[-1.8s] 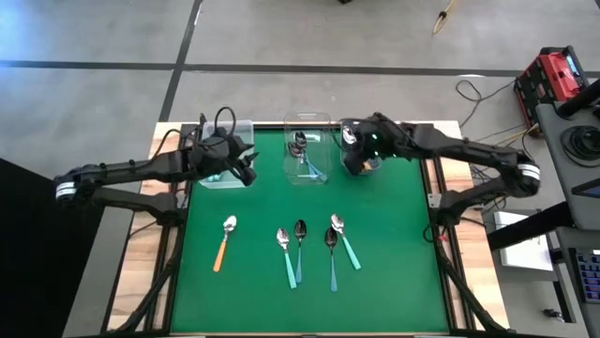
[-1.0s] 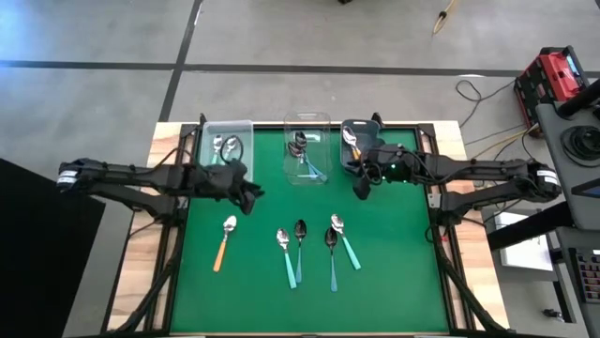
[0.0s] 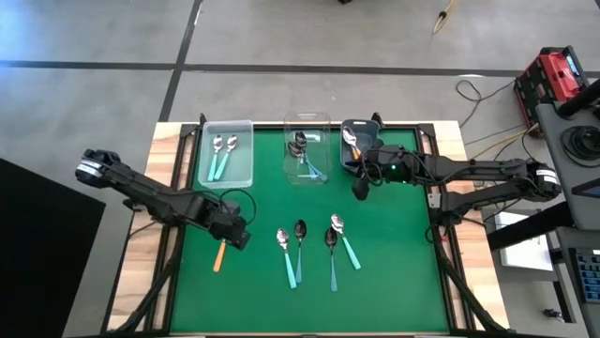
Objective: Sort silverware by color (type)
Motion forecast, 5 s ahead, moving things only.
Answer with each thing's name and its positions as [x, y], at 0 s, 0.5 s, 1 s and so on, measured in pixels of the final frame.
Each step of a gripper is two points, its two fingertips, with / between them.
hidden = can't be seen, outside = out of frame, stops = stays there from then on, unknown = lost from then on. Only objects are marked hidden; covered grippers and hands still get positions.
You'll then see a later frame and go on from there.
robot's left gripper: [230, 235]/[236, 238] [220, 237]/[226, 240] [217, 252]/[222, 255] [244, 267]/[249, 270] [272, 263]/[276, 266] [284, 255]/[286, 261] [288, 249]/[287, 260] [292, 246]/[287, 260] [291, 252]/[284, 264] [290, 256]/[284, 263] [285, 254]/[281, 261]

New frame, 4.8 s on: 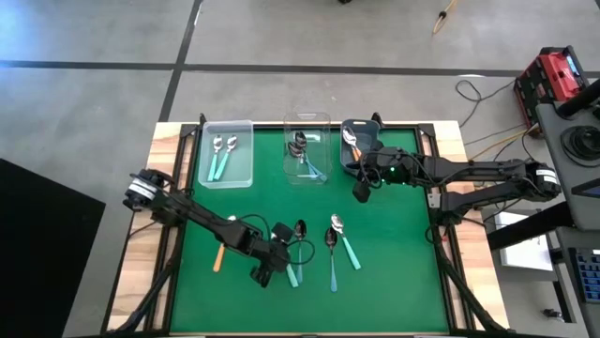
mint-handled spoon: [284, 256] [284, 256] [283, 256] [283, 256] [283, 256] [283, 256] [283, 256] [283, 256] [281, 257] [284, 249] [288, 226]
robot's left gripper: [288, 256]/[284, 263] [279, 248]/[275, 255] [265, 246]/[263, 251] [255, 241]/[253, 246] [249, 237]/[247, 243] [242, 233]/[240, 239] [242, 234]/[240, 239] [242, 233]/[240, 239] [242, 233]/[240, 239] [241, 233]/[239, 239] [246, 206]/[246, 212]
robot's right gripper: [343, 171]/[345, 167] [336, 177]/[337, 174] [321, 219]/[322, 216] [301, 245]/[302, 241] [287, 253]/[288, 249] [280, 259]/[283, 256] [282, 260]/[288, 254] [280, 262]/[287, 255] [283, 258]/[285, 257] [282, 252]/[283, 251] [294, 219]/[295, 217]

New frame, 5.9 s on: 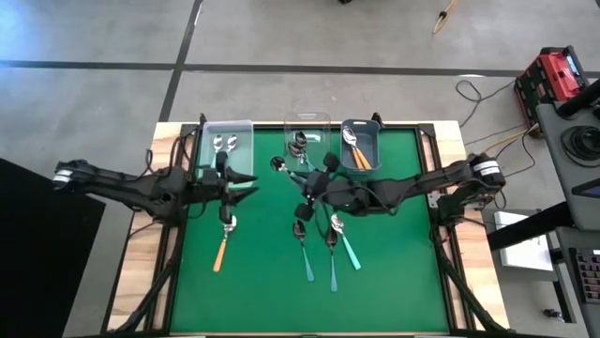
mint-handled spoon: [294, 177] [294, 168] [291, 164] [289, 161] [287, 159] [264, 140] [237, 131] [238, 137] [236, 144] [234, 150] [234, 151]
robot's left gripper: [258, 179]/[258, 186] [263, 154]/[268, 166] [278, 150]/[283, 162] [282, 147]/[282, 147] [284, 144]/[284, 144] [265, 126]/[265, 126] [245, 113]/[245, 113] [239, 111]/[239, 111] [239, 122]/[239, 122] [242, 128]/[242, 128] [242, 129]/[242, 129]
robot's right gripper: [292, 175]/[293, 173] [290, 163]/[291, 162] [282, 162]/[283, 161] [286, 159]/[288, 157] [285, 159]/[292, 150] [291, 153]/[300, 143] [303, 140]/[312, 130] [304, 145]/[310, 134] stops

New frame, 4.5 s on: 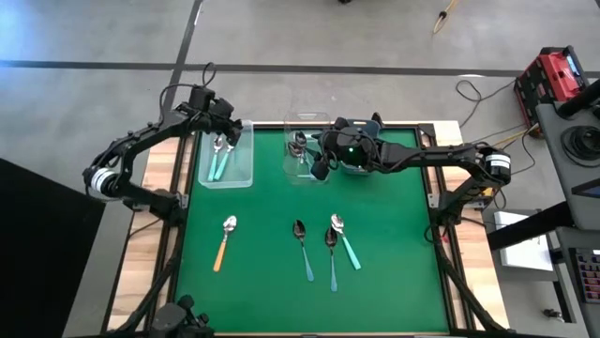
robot's left gripper: [242, 128]/[242, 128] [242, 129]/[242, 129] [241, 135]/[241, 135] [239, 140]/[239, 140] [239, 140]/[239, 140] [237, 139]/[237, 139] stops

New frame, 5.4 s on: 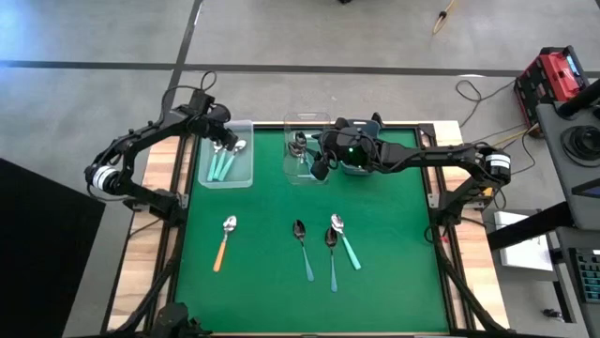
robot's left gripper: [233, 136]/[236, 139] [249, 133]/[251, 136] [261, 151]/[262, 154] [265, 161]/[265, 165] [266, 158]/[266, 163] [268, 168]/[268, 172] [269, 174]/[269, 179] stops
robot's right gripper: [305, 148]/[311, 137] [307, 153]/[313, 143] [305, 166]/[311, 156] [306, 187]/[312, 177] [308, 218]/[314, 209] [309, 247]/[316, 240] [326, 262]/[337, 256] [328, 262]/[338, 257] [327, 260]/[336, 254] [324, 253]/[327, 252] [324, 253]/[324, 253]

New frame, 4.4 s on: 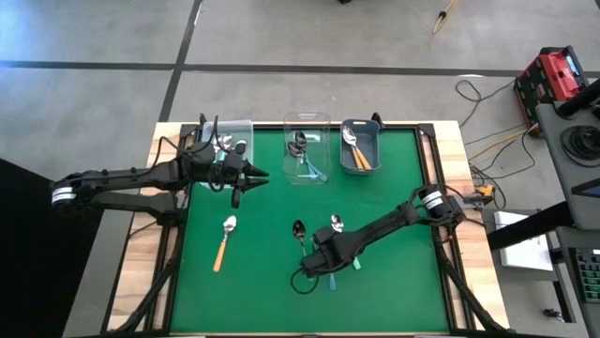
blue-handled spoon: [330, 257] [328, 256] [324, 246] [314, 201] [304, 156] [302, 145] [304, 145] [307, 149] stops
robot's left gripper: [269, 176]/[269, 181] [269, 176]/[269, 181] [266, 170]/[266, 176] [260, 153]/[260, 159] [253, 135]/[255, 141] [254, 131]/[255, 136] [252, 128]/[254, 133] stops
robot's right gripper: [324, 254]/[329, 252] [324, 253]/[325, 253] [318, 241]/[318, 241] [294, 201]/[294, 201] [289, 150]/[289, 150] [290, 134]/[290, 134] [297, 132]/[297, 132] [299, 138]/[299, 138] [303, 143]/[303, 143] stops

